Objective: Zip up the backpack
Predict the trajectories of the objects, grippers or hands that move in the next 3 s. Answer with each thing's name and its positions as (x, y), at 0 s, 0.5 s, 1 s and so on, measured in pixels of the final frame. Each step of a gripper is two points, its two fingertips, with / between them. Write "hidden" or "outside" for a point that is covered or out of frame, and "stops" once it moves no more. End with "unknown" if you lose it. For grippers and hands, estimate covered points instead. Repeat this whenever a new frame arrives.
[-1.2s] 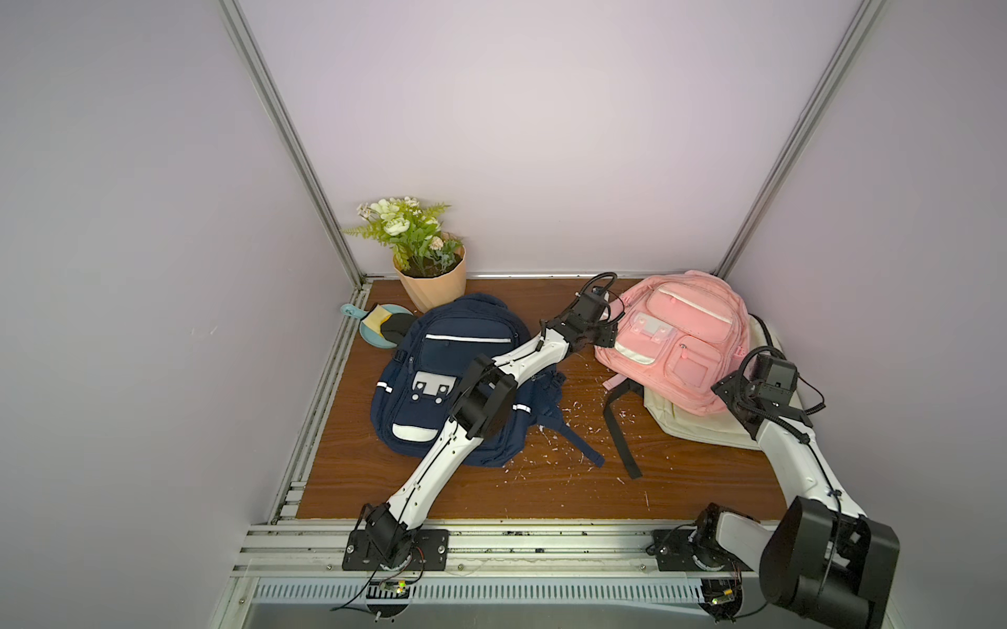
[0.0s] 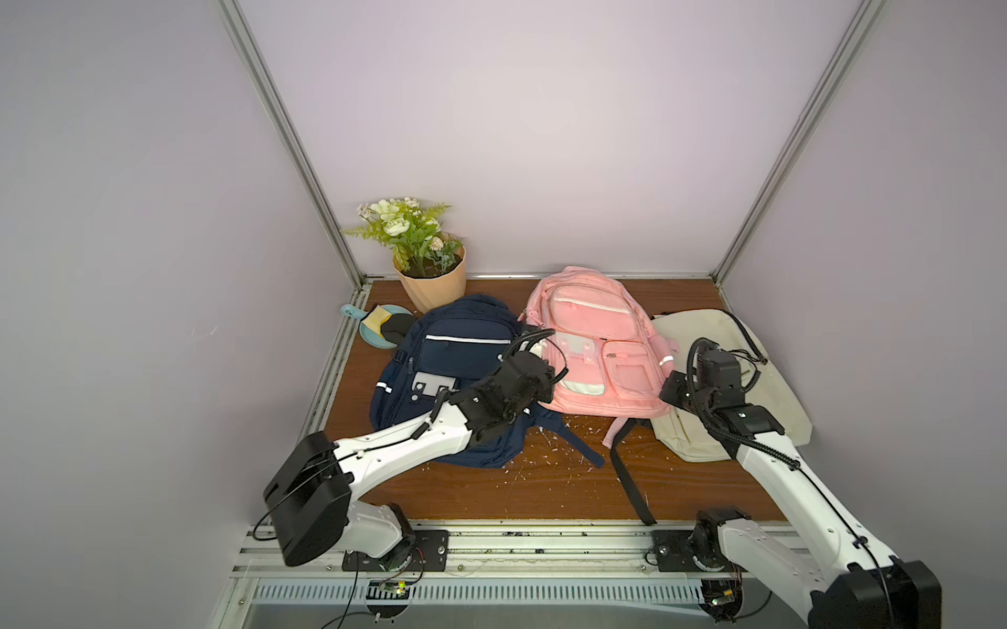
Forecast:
pink backpack: (599, 346) (592, 353) (584, 362) stops
navy backpack: (455, 379) (447, 381) (438, 383) stops
robot's left gripper: (547, 365)/(550, 366) (512, 403)/(514, 403) (524, 395)/(526, 395) (511, 405)/(534, 408) (437, 365)/(477, 357) (383, 385)/(423, 375) (394, 371)/(431, 367)
robot's right gripper: (659, 378)/(660, 378) (623, 410)/(624, 410) (631, 408)/(632, 408) (629, 403)/(644, 407) (659, 354)/(692, 369) (669, 370)/(704, 381) (653, 369)/(687, 372)

